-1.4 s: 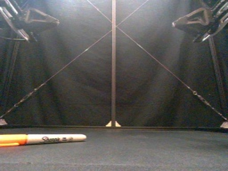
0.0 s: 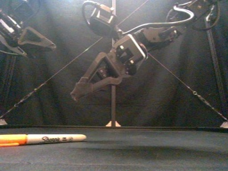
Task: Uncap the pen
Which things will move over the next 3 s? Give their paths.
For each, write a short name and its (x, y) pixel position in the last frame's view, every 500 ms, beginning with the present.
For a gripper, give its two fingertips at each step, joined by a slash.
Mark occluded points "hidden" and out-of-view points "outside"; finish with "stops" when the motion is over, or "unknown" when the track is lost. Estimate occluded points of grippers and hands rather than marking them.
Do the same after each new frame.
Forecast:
orange-capped Sharpie marker: (40, 139) (40, 139) (40, 140) (63, 104) (82, 72) (87, 59) (88, 59)
robot's left gripper: (46, 44)/(46, 44) (46, 45)/(46, 45) (45, 46)/(45, 46) (51, 47)/(46, 41) (65, 54)/(57, 41) (69, 60)/(63, 48) (68, 60)/(65, 51)
robot's right gripper: (82, 77)/(80, 82) (74, 107)/(74, 108) (74, 117)/(74, 117) (92, 94)/(91, 97) (103, 59)/(102, 64) (104, 53)/(104, 58) (104, 52)/(104, 57)

